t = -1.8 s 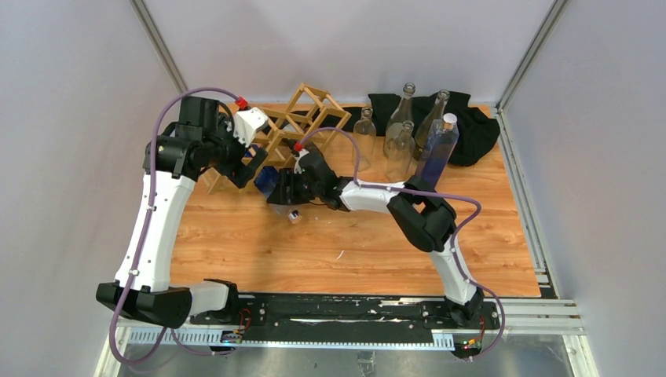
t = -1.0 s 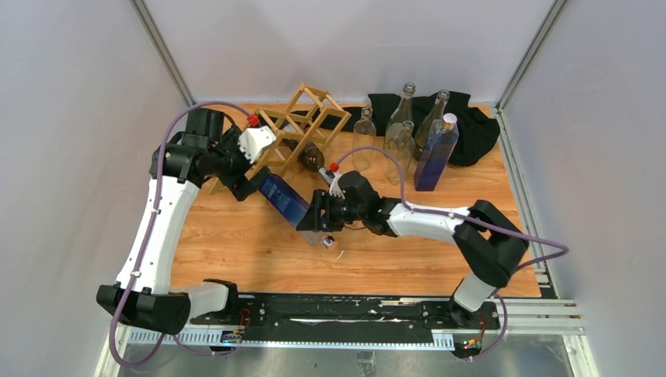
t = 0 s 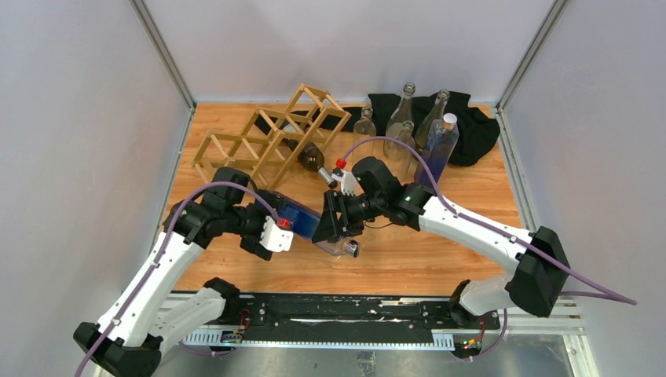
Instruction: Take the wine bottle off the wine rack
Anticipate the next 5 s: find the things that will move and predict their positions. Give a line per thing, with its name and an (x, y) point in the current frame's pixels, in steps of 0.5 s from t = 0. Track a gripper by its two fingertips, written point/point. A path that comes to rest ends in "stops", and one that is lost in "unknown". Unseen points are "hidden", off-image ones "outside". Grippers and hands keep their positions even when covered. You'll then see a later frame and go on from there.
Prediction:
blue square BLU bottle: (311, 225) (309, 229) (309, 229) (310, 228) (313, 222) (318, 200) (324, 201) (329, 207) (340, 209) (372, 177) (371, 165)
robot's left gripper: (283, 206)/(274, 240) (289, 199)/(282, 232) (290, 210)/(284, 232) (291, 209)/(287, 232) (290, 216)/(290, 239) (303, 209)/(310, 230) (316, 211)/(321, 229) (320, 217)/(321, 235) (308, 190)/(313, 218) (288, 184)/(300, 211) (283, 182)/(296, 210)
robot's right gripper: (313, 240)/(326, 240) (310, 244)/(324, 243) (309, 244)/(322, 243) (311, 240)/(327, 233) (348, 193)/(362, 185) (361, 192)/(375, 178) (337, 192)/(348, 176) (317, 203)/(322, 188) (329, 211)/(340, 197) (364, 176)/(383, 166) (361, 164)/(380, 156)

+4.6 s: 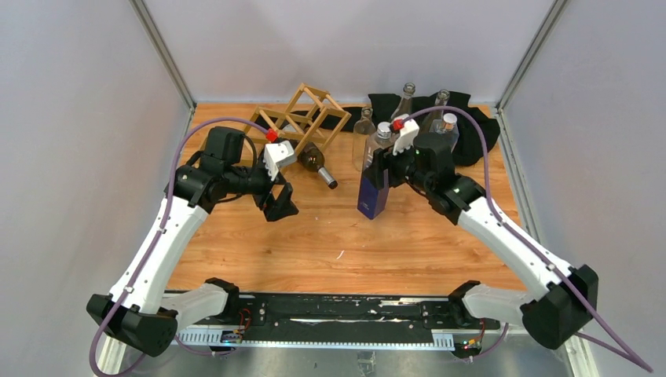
blue square BLU bottle: (376, 174) (371, 164) (365, 151) stops
robot's left gripper: (286, 183)/(299, 210) (283, 182)/(296, 210) (282, 181)/(295, 209) (281, 180)/(294, 208) (276, 175)/(292, 202) (251, 164)/(273, 187) (241, 166)/(264, 188) (242, 168)/(264, 191) (244, 170)/(266, 193) stops
robot's right gripper: (365, 171)/(384, 162) (359, 159)/(378, 151) (355, 147)/(375, 139) (354, 150)/(373, 143) (358, 130)/(385, 120) (326, 147)/(354, 131) (304, 179)/(328, 162) (313, 175)/(335, 160) (310, 180)/(331, 166) (314, 180)/(326, 172) (321, 188)/(329, 183)

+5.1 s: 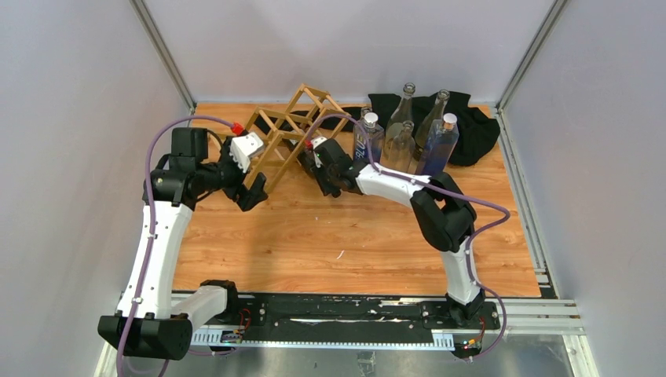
brown wine bottle: (310, 160) (317, 177) (319, 186) (315, 204) (306, 217) (303, 226) (302, 222) (304, 214) (305, 215) (313, 219) (351, 219)
robot's left gripper: (248, 170)/(268, 195) (251, 175)/(268, 202) (258, 181)/(269, 211) (276, 185)/(276, 220) (288, 195)/(281, 227) (286, 201)/(280, 226) (285, 201)/(284, 229) (293, 211)/(301, 238) (300, 215)/(308, 240) (300, 212)/(309, 241) (285, 196)/(299, 224)
robot's right gripper: (322, 189)/(329, 184) (330, 210)/(338, 206) (334, 225)/(342, 222) (335, 244)/(342, 240) (324, 254)/(330, 249) (319, 257)/(325, 251) (318, 236)/(338, 218) (334, 208)/(356, 188) (318, 196)/(336, 180) (315, 184)/(322, 180) (350, 196)/(358, 191)

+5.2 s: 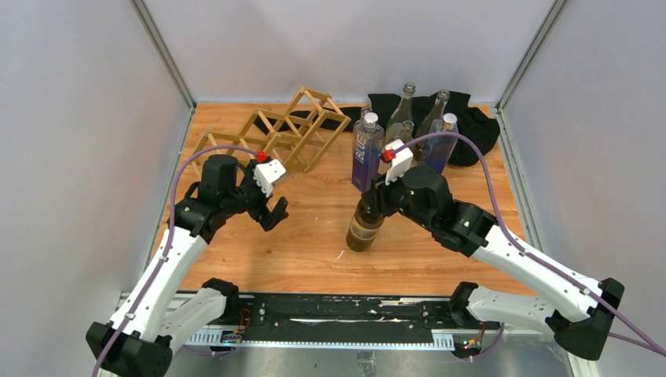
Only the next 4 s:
brown wine bottle: (367, 218) (395, 196) (387, 186) stops
robot's left gripper: (270, 188)/(289, 213) (249, 178)/(272, 197) (249, 178)/(274, 193) (244, 176)/(271, 186) (239, 177)/(266, 184) (234, 177)/(262, 182) stops
robot's right gripper: (364, 192)/(373, 187) (391, 172)/(401, 169) (384, 160)/(393, 157) (378, 158)/(401, 151) (393, 158)/(424, 153) (451, 190)/(485, 200) (469, 199)/(499, 214) (450, 194)/(480, 200) (443, 193)/(473, 196)

